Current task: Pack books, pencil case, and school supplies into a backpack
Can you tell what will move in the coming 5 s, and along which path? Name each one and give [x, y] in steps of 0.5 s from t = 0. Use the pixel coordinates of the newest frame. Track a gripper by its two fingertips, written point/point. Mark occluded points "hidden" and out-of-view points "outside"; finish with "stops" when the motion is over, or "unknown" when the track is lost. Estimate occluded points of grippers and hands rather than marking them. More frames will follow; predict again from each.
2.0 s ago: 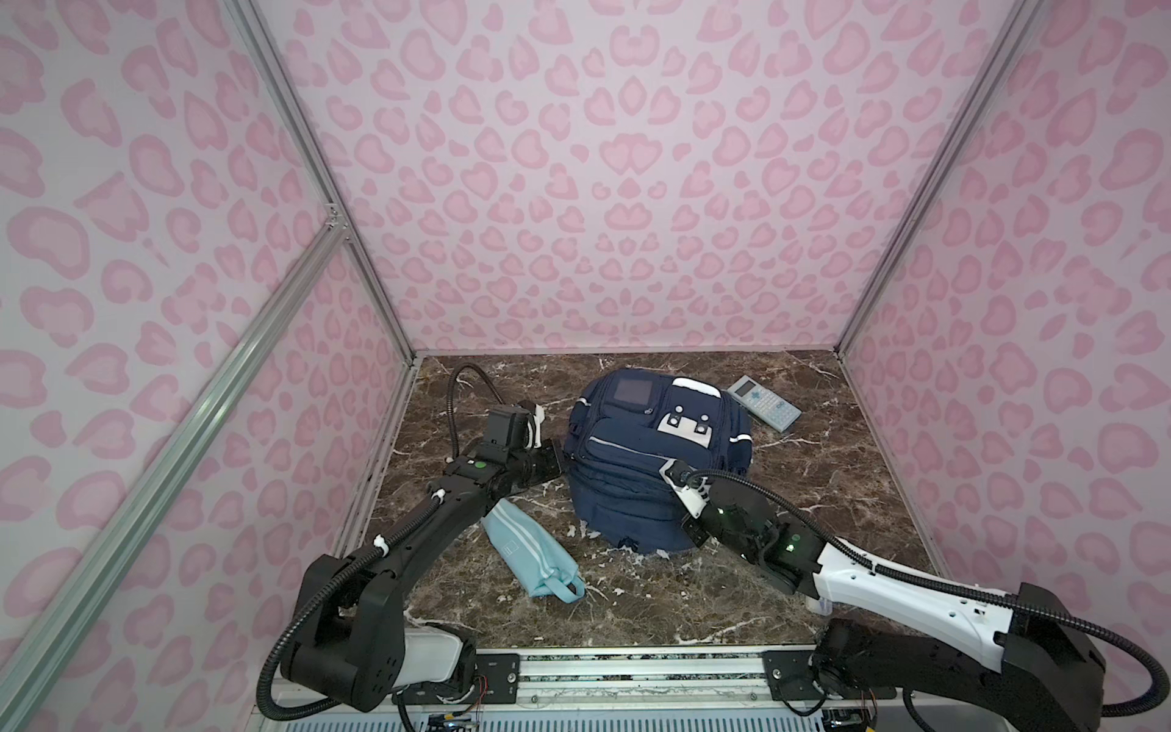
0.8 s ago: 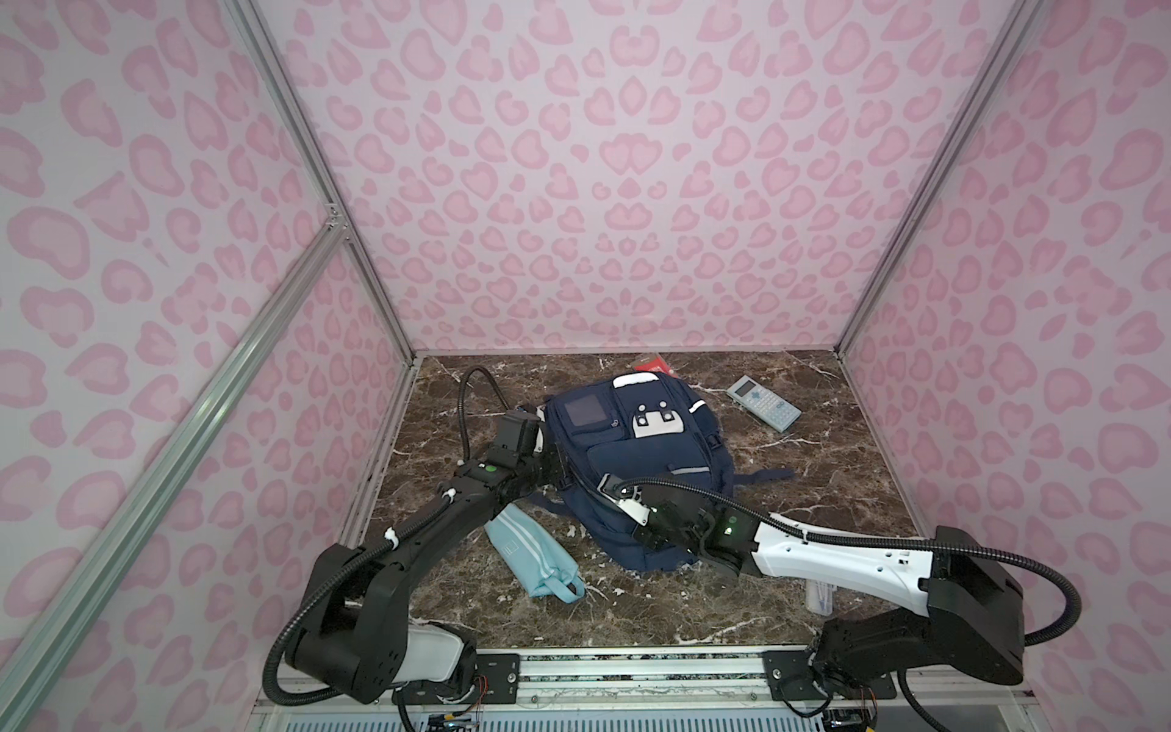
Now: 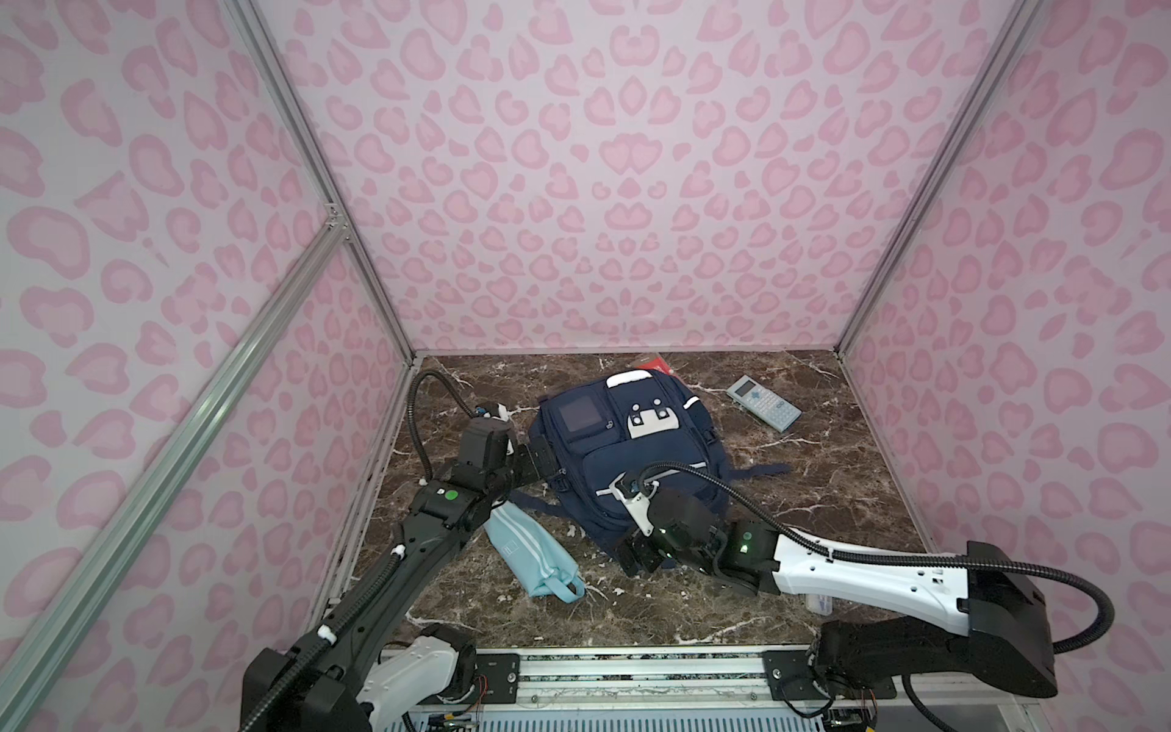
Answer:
navy blue backpack: [633, 463] [633, 457] [633, 457] [634, 463] [635, 467] [634, 466] [623, 468] [599, 468] [579, 465] [572, 463] [569, 468]
light blue pencil case: [532, 551] [532, 553] [571, 544] [697, 497] [757, 477] [723, 483] [693, 485] hidden hidden hidden hidden
left gripper: [543, 454]/[547, 470] [545, 485]/[551, 505] [564, 483]/[562, 507] [635, 486]/[625, 512] [687, 472]/[674, 496] [677, 438]/[669, 454] [634, 421]/[629, 432] [610, 423]/[607, 433] [595, 434]/[592, 445] [584, 450]/[583, 461] [569, 468]/[567, 479]
right gripper: [618, 549]/[629, 567] [556, 573]/[569, 597] [609, 551]/[617, 573] [728, 523]/[728, 548] [783, 510]/[779, 535] [747, 514]/[748, 539] [686, 505]/[691, 528] [611, 473]/[615, 491] [599, 470]/[601, 489] [637, 446]/[640, 465] [659, 381]/[661, 399]

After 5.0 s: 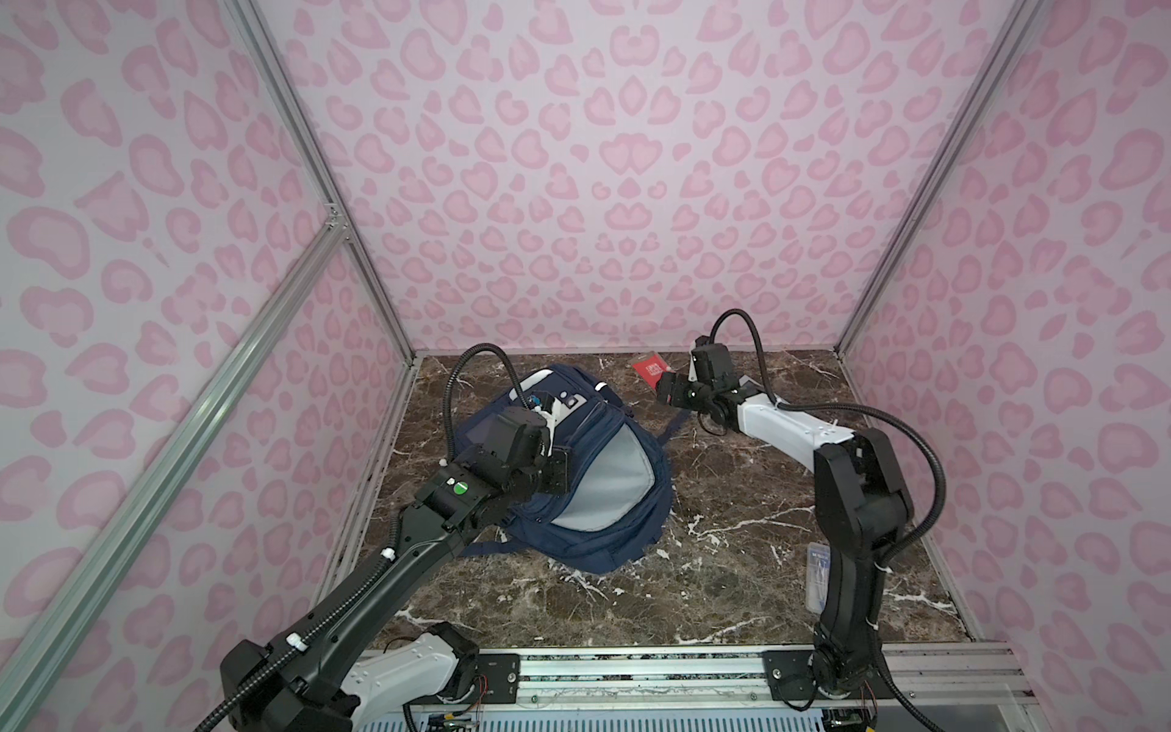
flat red packet: [661, 379] [661, 379] [661, 379] [675, 409] [700, 459] [716, 511] [720, 513] [721, 514] [722, 513] [736, 500] [750, 492]
left gripper: [569, 468]/[567, 479] [565, 482]/[563, 493] [568, 484]/[566, 495] [567, 485]/[566, 496] [565, 486]/[563, 497] [587, 488]/[584, 500] [685, 493]/[679, 514] [729, 496]/[719, 519] [730, 494]/[719, 515] [728, 479]/[719, 507] [671, 483]/[662, 503]
right gripper: [659, 381]/[661, 399] [651, 373]/[654, 391] [651, 376]/[656, 393] [663, 403]/[671, 420] [684, 447]/[693, 464] [696, 468]/[704, 484] [720, 485]/[726, 500] [733, 492]/[737, 505] [730, 494]/[734, 505] [736, 492]/[743, 503] [750, 487]/[756, 498]

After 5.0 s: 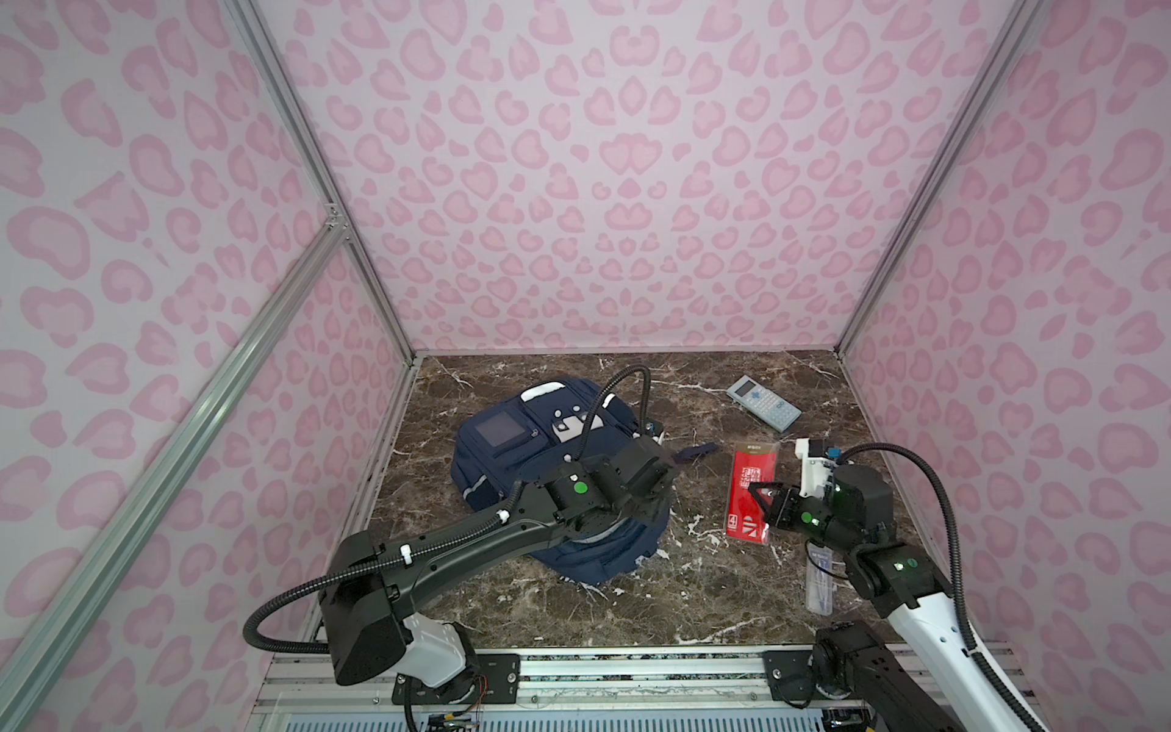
flat red packet: [750, 492] [692, 525] [620, 494] [585, 476] [595, 489] hidden hidden hidden hidden hidden hidden
slim clear plastic case: [820, 578] [820, 578] [820, 578] [820, 578] [820, 578] [820, 578] [820, 578] [814, 584] [808, 590] [804, 598] [797, 602]
left gripper: [671, 483]/[662, 503] [668, 468]/[661, 481] [624, 441]/[618, 454] [608, 452]/[604, 463] [628, 463]/[624, 474] [651, 481]/[645, 492] [648, 495]/[641, 507] [645, 498]/[638, 511] [641, 498]/[634, 511] stops
right gripper: [750, 487]/[756, 498] [692, 518]/[697, 527] [617, 483]/[622, 494] [593, 468]/[597, 481] [648, 492]/[650, 516] [732, 495]/[736, 517] [781, 511]/[794, 533] [787, 535]/[810, 559] [781, 547]/[811, 571] [779, 554]/[809, 577] [775, 557]/[804, 578]

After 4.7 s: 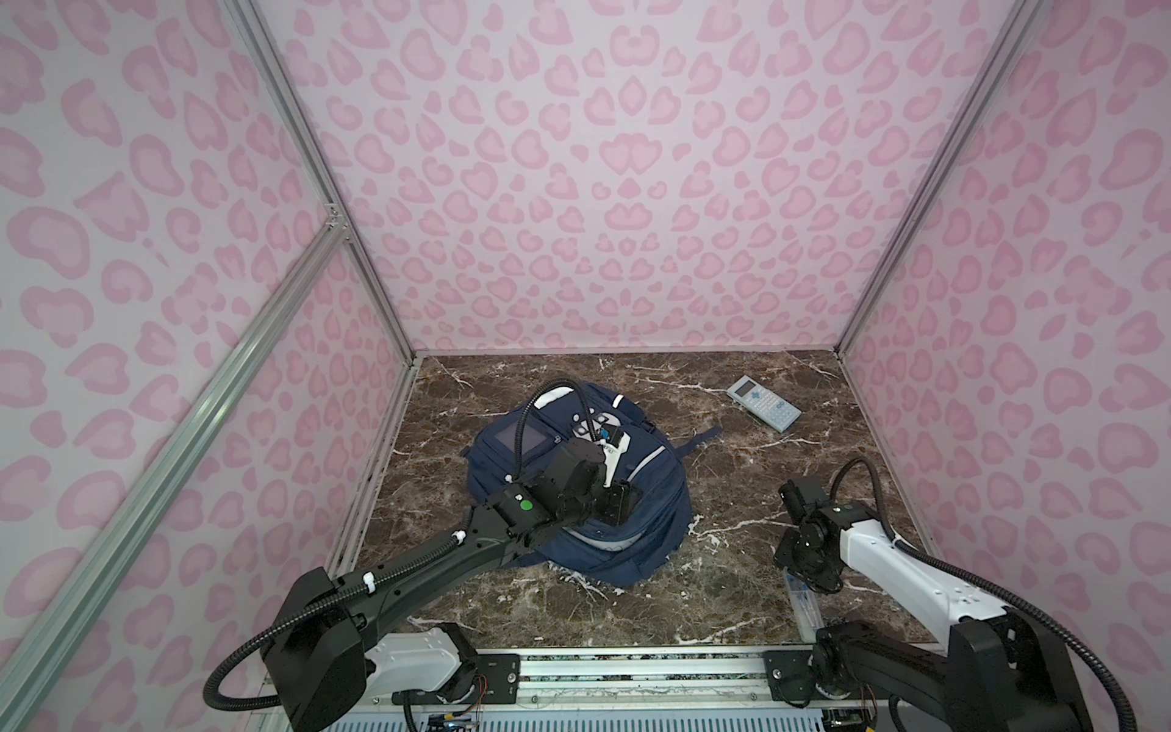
navy blue backpack: [582, 483] [582, 483] [582, 483] [582, 483] [582, 483] [582, 483] [583, 483] [583, 482] [582, 478] [584, 468] [585, 459]
slim clear plastic case: [803, 602] [793, 601] [783, 600] [780, 602] [754, 567] [731, 536] [725, 529] hidden hidden hidden hidden
left gripper: [635, 498]/[628, 511] [633, 497]/[626, 510] [631, 496]/[624, 509] [631, 496]/[624, 509] [642, 499]/[635, 513] [662, 484]/[655, 498] [652, 457]/[647, 470] [620, 448]/[616, 460] [616, 460]/[612, 471] [600, 471]/[597, 483] [584, 482]/[582, 494]
right gripper: [779, 558]/[809, 580] [772, 555]/[800, 576] [765, 553]/[792, 573] [766, 568]/[791, 585] [746, 541]/[766, 554] [725, 511]/[742, 523] [677, 490]/[688, 503] [624, 468]/[628, 485] [637, 473]/[640, 491] [641, 481]/[645, 495] [645, 488]/[649, 500]

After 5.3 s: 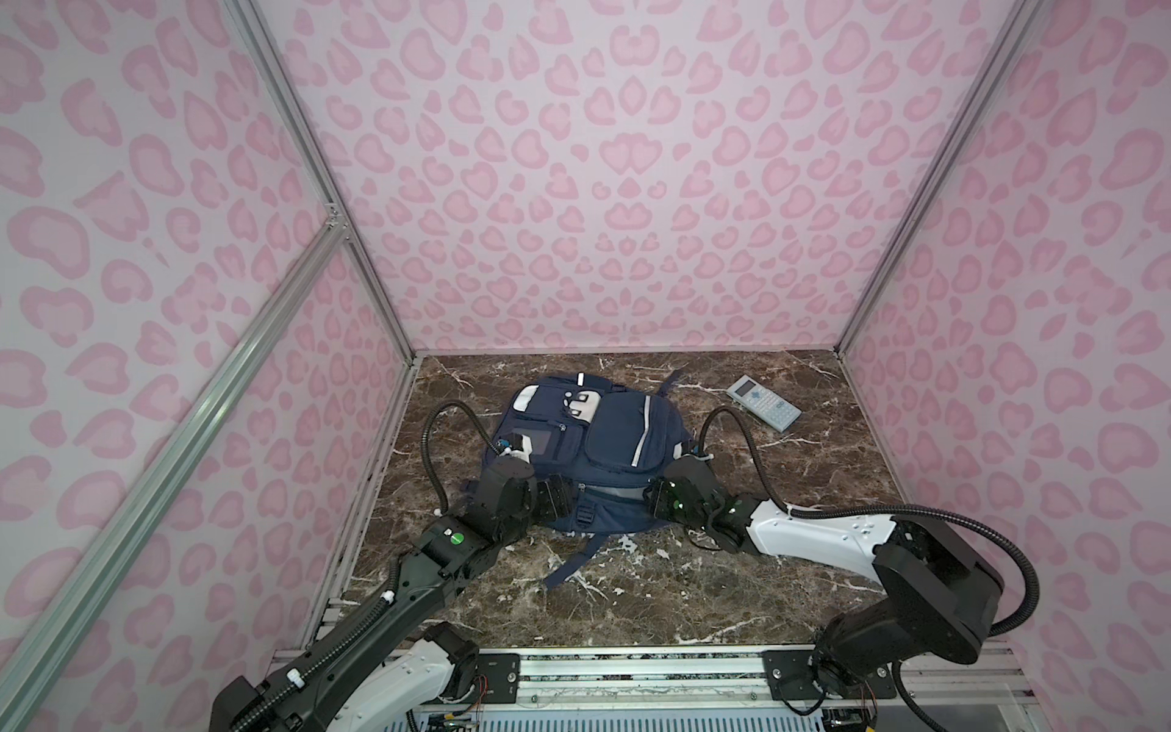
navy blue backpack: [585, 454] [588, 454] [591, 454] [587, 450] [587, 450] [593, 448] [598, 449] [605, 449] [612, 447] [615, 447] [601, 454]
left gripper: [574, 489]/[573, 501] [569, 482]/[566, 495] [564, 476]/[560, 489] [556, 478]/[554, 490] [554, 476]/[553, 489] [558, 473]/[555, 486] [558, 471]/[554, 484] [560, 472]/[556, 485] [566, 475]/[562, 488] [566, 477]/[563, 489] [540, 473]/[541, 486]
right gripper: [648, 492]/[651, 503] [607, 503]/[610, 514] [565, 514]/[569, 525] [556, 490]/[560, 501] [562, 490]/[565, 501] [581, 505]/[585, 516] [636, 516]/[640, 527] [652, 520]/[655, 531] [625, 520]/[629, 531] [617, 518]/[621, 529] [650, 513]/[654, 524]

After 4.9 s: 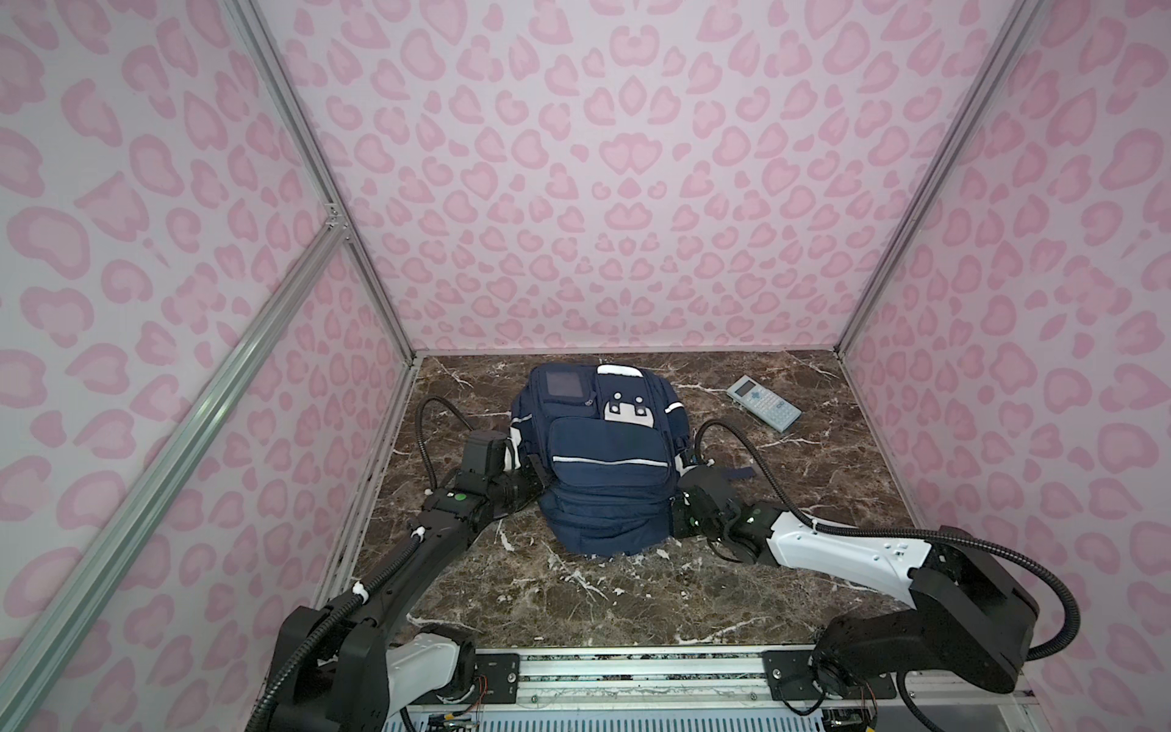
left gripper: [545, 472]/[545, 485] [521, 476]/[523, 489] [534, 480]/[535, 493] [538, 490]/[537, 502] [529, 487]/[528, 500] [526, 465]/[529, 477] [537, 474]/[540, 488] [552, 497]/[551, 512] [557, 493]/[555, 508] [569, 489]/[567, 503] [582, 485]/[580, 498]
right gripper: [671, 512]/[675, 523] [564, 518]/[567, 529] [566, 527]/[571, 538] [615, 515]/[619, 526] [659, 512]/[662, 523] [643, 526]/[649, 537] [616, 528]/[623, 539] [595, 509]/[602, 520] [593, 481]/[602, 494] stops

